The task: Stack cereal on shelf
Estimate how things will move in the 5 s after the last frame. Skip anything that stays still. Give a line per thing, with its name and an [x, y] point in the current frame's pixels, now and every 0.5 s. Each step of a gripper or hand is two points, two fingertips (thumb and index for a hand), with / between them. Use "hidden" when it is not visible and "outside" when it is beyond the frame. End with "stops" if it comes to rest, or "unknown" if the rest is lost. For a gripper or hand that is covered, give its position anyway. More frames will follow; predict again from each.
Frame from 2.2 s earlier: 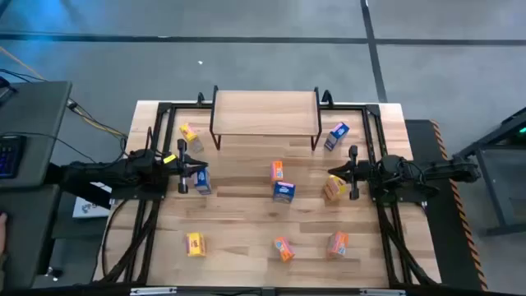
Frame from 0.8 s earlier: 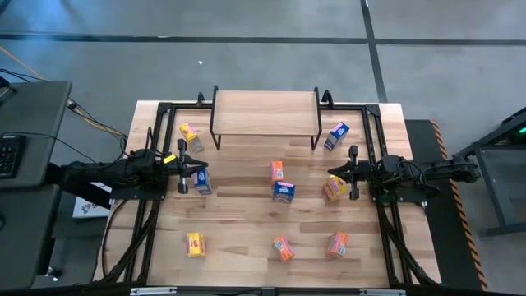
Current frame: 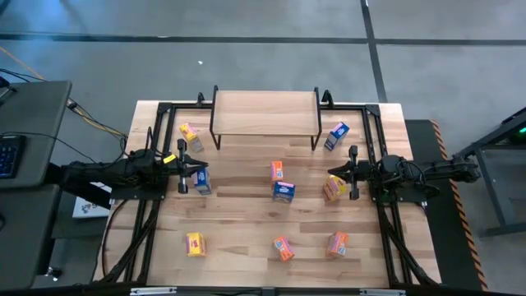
robot's right gripper: [327, 171]/[327, 171] [327, 171]/[327, 171] [327, 171]/[327, 171] [327, 171]/[327, 171] [327, 171]/[327, 171] [327, 171]/[327, 171] [327, 171]/[327, 171] [327, 171]/[327, 171] [334, 168]/[334, 168] [358, 149]/[358, 142] [410, 129]/[411, 107]

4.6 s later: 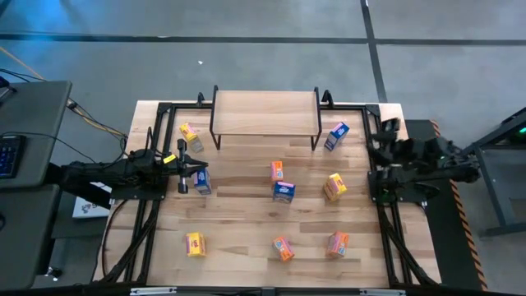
robot's right gripper: [367, 145]/[368, 134] [415, 125]/[416, 103] [372, 103]/[380, 95] [352, 142]/[363, 137] [340, 168]/[352, 163] [334, 176]/[346, 172] [332, 180]/[344, 175] [330, 183]/[342, 178] [329, 186]/[341, 180] stops

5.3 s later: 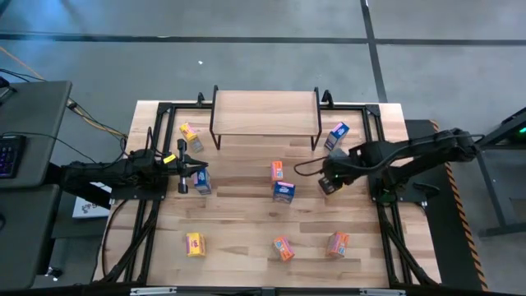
yellow Corn Pops cereal box: [333, 182] [316, 150] [332, 77] [321, 60] [308, 83] [301, 93] [299, 94] [300, 95] stops
robot's right gripper: [330, 183]/[335, 180] [322, 145]/[326, 141] [346, 73]/[351, 68] [325, 60]/[330, 54] [312, 88]/[315, 82] [305, 96]/[305, 89] [304, 98]/[303, 91] stops

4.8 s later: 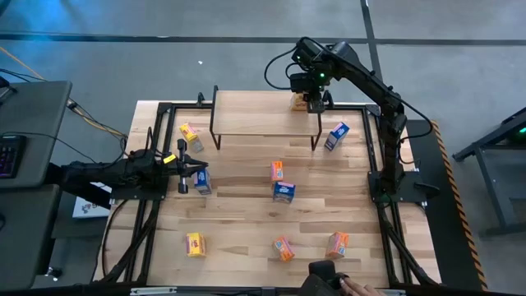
human hand: [340, 280]/[344, 277] [340, 277]/[344, 274] [342, 273]/[345, 269] [344, 269]/[347, 264] [345, 270]/[348, 265] [351, 273]/[355, 270] [362, 284]/[365, 279] outside outside outside outside
robot's right gripper: [303, 101]/[303, 95] [303, 101]/[302, 91] [302, 98]/[301, 87] [302, 93]/[302, 82] [302, 92]/[302, 81] [304, 91]/[304, 80] [308, 88]/[310, 76] [311, 111]/[315, 100] [312, 134]/[317, 121] [320, 153]/[327, 143] [315, 168]/[323, 159]

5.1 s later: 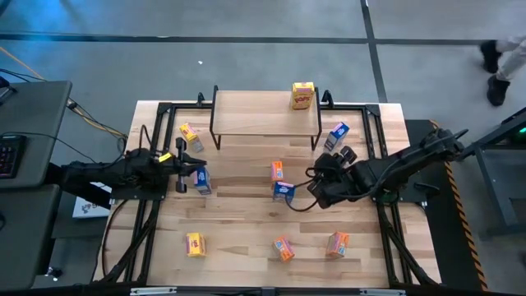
robot's left gripper: [207, 163]/[207, 163] [198, 164]/[198, 165] [196, 147]/[196, 155] [186, 129]/[188, 135] [182, 121]/[182, 127] [183, 125]/[184, 132] [189, 124]/[191, 132] [190, 127]/[191, 135] [190, 126]/[192, 138] [185, 111]/[190, 121] [183, 102]/[186, 108]

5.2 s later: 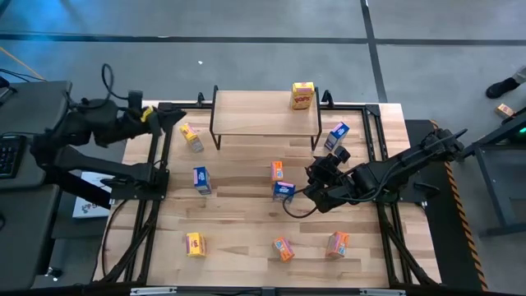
robot's left gripper: [183, 111]/[188, 113] [184, 143]/[195, 143] [181, 163]/[195, 165] [184, 167]/[198, 172] [177, 164]/[190, 166] [189, 169]/[202, 171] [188, 176]/[202, 175] [189, 176]/[203, 175] [190, 176]/[204, 175] stops
robot's right gripper: [305, 167]/[313, 158] [305, 166]/[313, 156] [306, 155]/[314, 146] stops

